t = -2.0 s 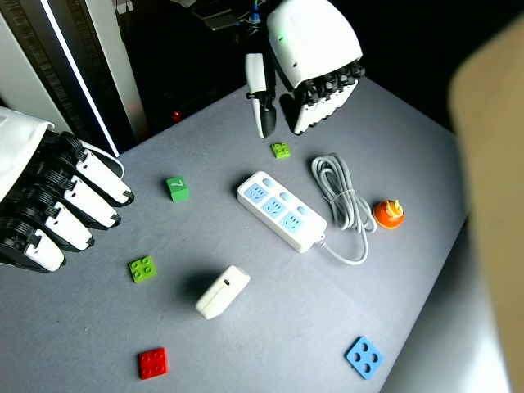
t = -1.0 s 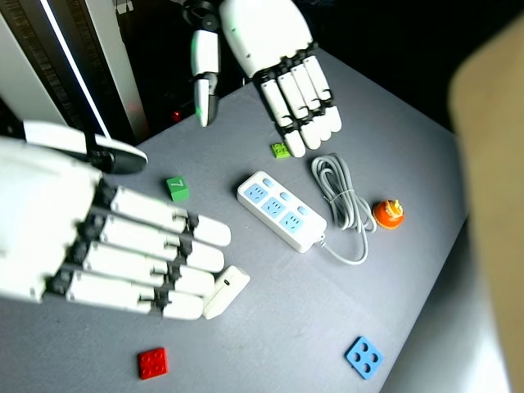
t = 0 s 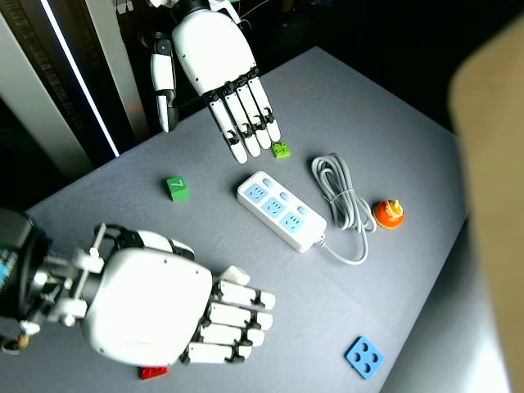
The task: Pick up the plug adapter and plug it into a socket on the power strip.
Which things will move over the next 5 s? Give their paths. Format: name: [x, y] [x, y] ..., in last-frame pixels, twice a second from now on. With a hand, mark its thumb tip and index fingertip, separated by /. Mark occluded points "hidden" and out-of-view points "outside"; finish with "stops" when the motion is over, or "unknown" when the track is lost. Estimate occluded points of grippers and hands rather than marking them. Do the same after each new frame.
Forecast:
white plug adapter: [223, 292] [223, 292] [223, 292] [223, 292] [222, 292] [221, 292] [220, 292] hidden hidden hidden [269, 213]
left robot hand: [193, 256]/[274, 301] [209, 262]/[285, 306] [214, 266]/[285, 308] [215, 268]/[281, 307] [215, 271]/[272, 305] [215, 272]/[262, 303] [215, 274]/[252, 301] [221, 261]/[253, 285] [231, 237]/[262, 258] [244, 217]/[273, 235] [260, 202]/[289, 217]
right robot hand: [167, 132]/[243, 162] [172, 143]/[243, 174] [175, 148]/[243, 181] [182, 153]/[247, 184] [187, 158]/[248, 187] [186, 162]/[248, 192] [186, 166]/[247, 196] stops

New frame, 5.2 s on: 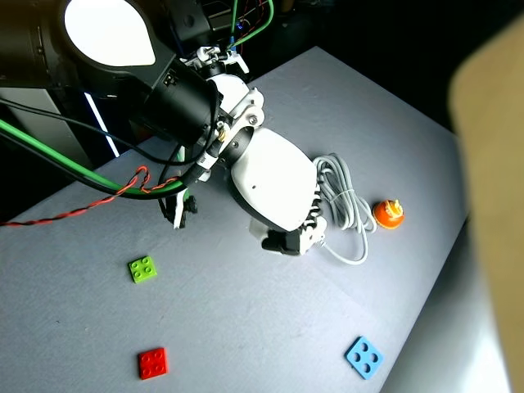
white plug adapter: [269, 213] [292, 215] [290, 224] [293, 220] stops
left robot hand: [267, 196]/[295, 210] [288, 199]/[316, 213] [287, 207]/[314, 220] [289, 204]/[316, 217] stops

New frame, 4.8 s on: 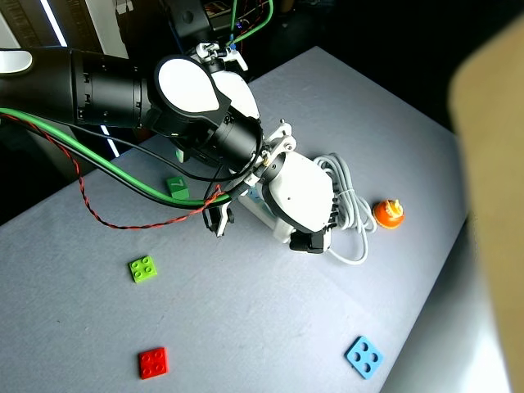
left robot hand: [287, 202]/[314, 215] [288, 202]/[314, 215] [288, 201]/[314, 214] [287, 202]/[314, 215] [286, 204]/[312, 217] [287, 200]/[326, 213] [287, 194]/[339, 209] [271, 180]/[333, 199] [215, 164]/[270, 185] [164, 186]/[210, 212] [155, 189]/[184, 207]
right robot hand: [182, 162]/[244, 193] [182, 162]/[244, 193] [182, 162]/[244, 193] [181, 160]/[243, 192] [180, 160]/[243, 192] [181, 160]/[243, 192] [183, 159]/[245, 190] [195, 155]/[258, 181] [215, 158]/[276, 175] [243, 159]/[284, 168] [260, 153]/[287, 153]

